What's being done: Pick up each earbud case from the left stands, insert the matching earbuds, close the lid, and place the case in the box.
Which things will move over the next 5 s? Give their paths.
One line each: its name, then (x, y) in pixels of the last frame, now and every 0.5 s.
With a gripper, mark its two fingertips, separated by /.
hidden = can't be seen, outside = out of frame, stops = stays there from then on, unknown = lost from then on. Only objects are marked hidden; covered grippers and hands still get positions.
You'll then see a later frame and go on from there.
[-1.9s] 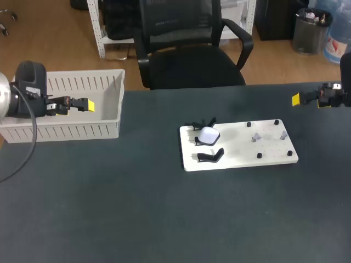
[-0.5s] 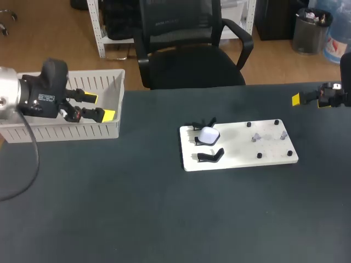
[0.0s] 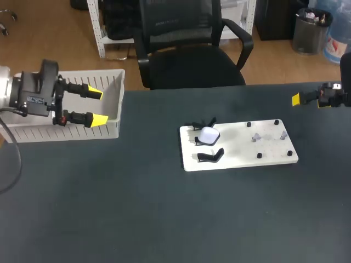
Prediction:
robot's left gripper: (102, 96)/(106, 118) (128, 108)/(133, 134) (162, 120)/(165, 144) (181, 125)/(185, 148) (182, 123)/(187, 147) (194, 126)/(198, 148) (202, 126)/(206, 145) (206, 129)/(208, 144) (208, 132)/(210, 143) (209, 134)/(210, 143) (209, 135)/(210, 141)

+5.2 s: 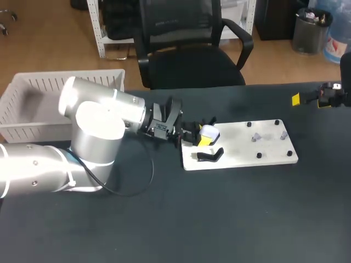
lavender earbud case: (209, 134) (207, 125) (206, 112) (218, 102) (229, 101) (232, 104) (229, 102) (225, 101) (224, 97) stops
robot's left gripper: (209, 135)/(210, 140) (207, 126)/(208, 132) (206, 113)/(207, 119) (218, 103)/(219, 109) (231, 101)/(231, 108) (234, 104)/(234, 111) (231, 106)/(231, 113) (228, 104)/(228, 110) (227, 101)/(228, 107) stops
robot's right gripper: (295, 102)/(319, 104) (295, 102)/(319, 104) (295, 102)/(319, 104) (271, 108)/(293, 107) (250, 115)/(271, 113) (243, 110)/(263, 108) (243, 107)/(263, 105) (257, 103)/(278, 99) (273, 113)/(297, 108) (278, 121)/(305, 116) (282, 126)/(310, 120)

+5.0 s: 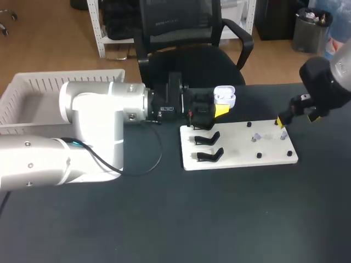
lavender earbud: (284, 135) (284, 135) (284, 135) (284, 135) hidden (284, 135) (284, 135) (284, 135) (285, 133) (287, 132) (291, 125)
robot's right gripper: (282, 126)/(310, 120) (280, 127)/(309, 120) (281, 135)/(309, 124) (276, 141)/(301, 126) (284, 141)/(298, 133) (282, 140)/(295, 134) (282, 140)/(294, 135) (282, 138)/(291, 134) (283, 138)/(290, 136) (284, 138)/(289, 136) (290, 125)/(296, 123)

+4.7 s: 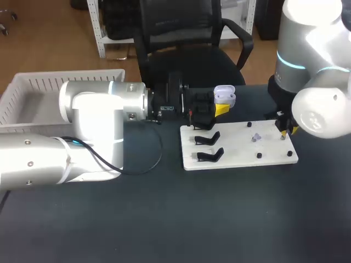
lavender earbud: (287, 131) (293, 121) (297, 112) (295, 109) (293, 105) (294, 106) (284, 102) (267, 97) (249, 92) (231, 88) (230, 90)
robot's right gripper: (285, 134)/(291, 132) (293, 119)/(299, 118) (294, 116)/(300, 114) (294, 112)/(301, 112) (289, 106)/(295, 108) (292, 108)/(298, 111) (286, 106)/(292, 109) (260, 96)/(267, 99) (242, 87)/(248, 90) (230, 88)/(236, 91) (228, 90)/(234, 93)

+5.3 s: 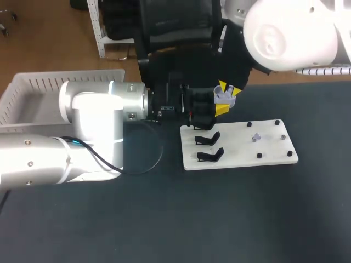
robot's right gripper: (228, 92)/(234, 95) (228, 91)/(234, 94) (229, 92)/(235, 95) (228, 93)/(234, 96) (229, 96)/(235, 98) (222, 91)/(236, 98) (220, 91)/(257, 99) (232, 107)/(271, 112) (232, 107)/(271, 113) (253, 112)/(290, 121) (258, 129)/(290, 137)

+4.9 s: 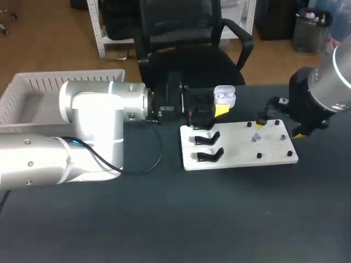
lavender earbud: (257, 137) (257, 137) (257, 137) (257, 137) (257, 137) (257, 137) (257, 137) (257, 137) (257, 135) (265, 130) (271, 130)
robot's right gripper: (261, 127)/(293, 135) (254, 135)/(285, 141) (247, 136)/(277, 143) (252, 141)/(268, 144) (253, 140)/(265, 143) (254, 141)/(263, 143) (253, 140)/(262, 142) (254, 140)/(259, 141) (255, 137)/(260, 138) (262, 132)/(267, 133) (265, 132)/(270, 131)

